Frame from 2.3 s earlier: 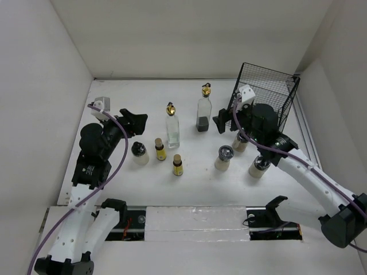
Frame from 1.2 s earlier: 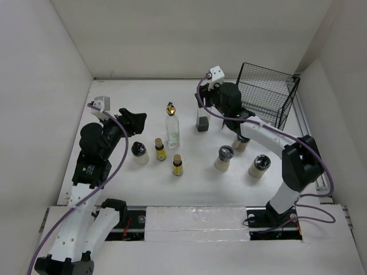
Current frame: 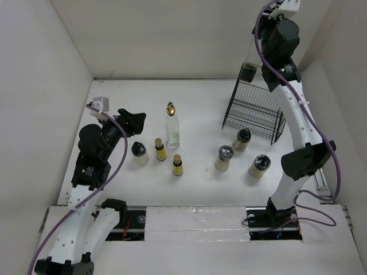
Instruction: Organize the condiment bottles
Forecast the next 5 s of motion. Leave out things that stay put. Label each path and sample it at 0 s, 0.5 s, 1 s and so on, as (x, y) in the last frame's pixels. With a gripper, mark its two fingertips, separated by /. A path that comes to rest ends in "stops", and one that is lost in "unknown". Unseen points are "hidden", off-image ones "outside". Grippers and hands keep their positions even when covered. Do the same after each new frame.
glass bottle with dark sauce: (253, 56) (257, 59) (255, 59) (255, 60) (250, 77) (251, 81) stops
clear glass bottle with gold spout: (173, 127) (173, 127) (173, 127) (173, 127) (173, 127) (173, 127) (173, 127) (173, 126) (173, 125) (186, 108) (273, 74)
robot's right gripper: (260, 13)/(269, 14) (265, 24)/(274, 25) (263, 24)/(271, 25) (261, 27)/(269, 27) (251, 58)/(258, 58) (251, 46)/(272, 47) (189, 93)/(201, 79) (168, 125)/(175, 109) (162, 116)/(166, 108) (178, 91)/(184, 85) (273, 42)/(282, 41)

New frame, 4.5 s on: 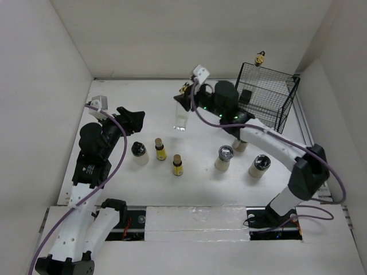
clear glass bottle with gold spout: (182, 109) (272, 75) (283, 64) (287, 65) (290, 66) (284, 81) (280, 90) stops
small yellow-label bottle: (161, 150) (161, 150) (161, 150) (161, 150) (161, 150) (161, 150) (161, 150) (161, 150) (161, 150) (162, 146) (171, 125)
robot's right gripper: (175, 95)/(180, 90) (269, 42)/(279, 41) (289, 40)/(299, 41) (300, 39)/(309, 42) (311, 37)/(319, 41) (297, 55)/(305, 59) (286, 72)/(295, 76) (283, 60)/(284, 60) (172, 140)/(183, 124) (156, 145)/(164, 132) (157, 143)/(160, 137)

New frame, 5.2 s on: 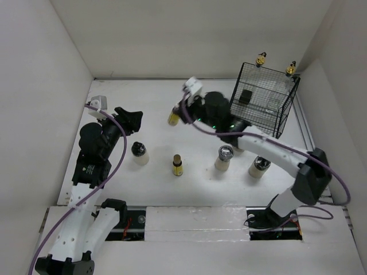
small yellow-label bottle: (176, 115) (247, 88) (249, 97) (245, 104) stops
black-capped brown spice jar: (241, 140) (241, 140) (241, 140) (241, 140) (241, 140) (241, 140) (241, 139) (267, 97) (268, 98) (263, 100) (256, 108)
robot's right gripper: (174, 110)/(179, 105) (249, 76)/(256, 75) (249, 86)/(255, 86) (240, 92)/(253, 92) (244, 102)/(257, 102) (242, 130)/(253, 130) (244, 127)/(249, 127) (276, 85)/(283, 86) (274, 86)/(280, 87) (268, 90)/(273, 91) (254, 98)/(267, 100)

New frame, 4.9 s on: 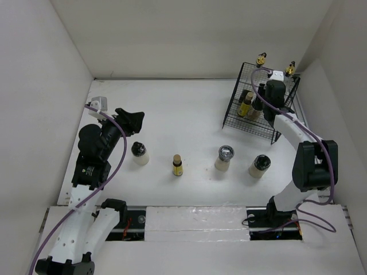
black-capped beige spice jar: (259, 166) (259, 166) (259, 166) (258, 166) (256, 162) (276, 115) (284, 100) (275, 112) stops
robot's right gripper: (258, 98)/(265, 99) (258, 99)/(273, 102) (263, 144)/(274, 148) (259, 154)/(266, 157) (261, 149)/(265, 150) (286, 92)/(290, 93) (294, 84)/(297, 86) (282, 98)/(286, 99) (272, 97)/(288, 102) (234, 123)/(254, 121) (215, 158)/(232, 149)

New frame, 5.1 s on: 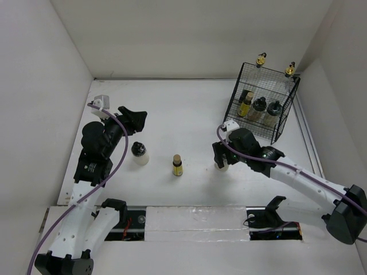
silver-lidded shaker jar: (223, 159) (230, 144) (245, 108) (242, 110) (239, 112) stops
black-capped white spice jar: (140, 154) (140, 154) (140, 154) (140, 154) (140, 154) (140, 154) (140, 154) (140, 153) (170, 119) (233, 104) (260, 111)
robot's left gripper: (132, 114)/(145, 111) (133, 114)/(146, 112) (133, 114)/(146, 112) (133, 114)/(146, 112) (133, 114)/(146, 112) (134, 113)/(138, 112) (98, 117)/(115, 108) (89, 119)/(105, 111) (94, 120)/(111, 113) (128, 113)/(145, 108) (133, 114)/(150, 110)
robot's right gripper: (215, 159)/(231, 151) (223, 139)/(237, 134) (240, 100)/(255, 99) (236, 101)/(250, 99) (231, 106)/(247, 105) (207, 101)/(208, 100) (142, 148)/(146, 133) (132, 148)/(134, 142) (145, 129)/(147, 124) (257, 85)/(264, 84) (265, 101)/(271, 101)

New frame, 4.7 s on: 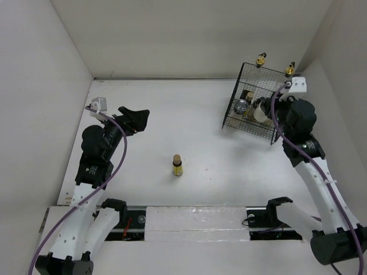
black-capped white spice jar: (263, 111) (259, 111) (256, 115) (255, 120) stops
small yellow-label bottle: (178, 165) (178, 165) (178, 165) (178, 165) (178, 165) (178, 165) (178, 161) (244, 125) (276, 113) (273, 120) (269, 123)
robot's right gripper: (267, 97)/(273, 97) (261, 100)/(267, 100) (258, 101)/(264, 101) (255, 106)/(266, 107) (223, 110)/(224, 110) (176, 163)/(184, 145) (171, 155)/(174, 150) (251, 89)/(259, 88) (284, 97)/(292, 99) (275, 107)/(281, 108) (269, 109)/(283, 112)

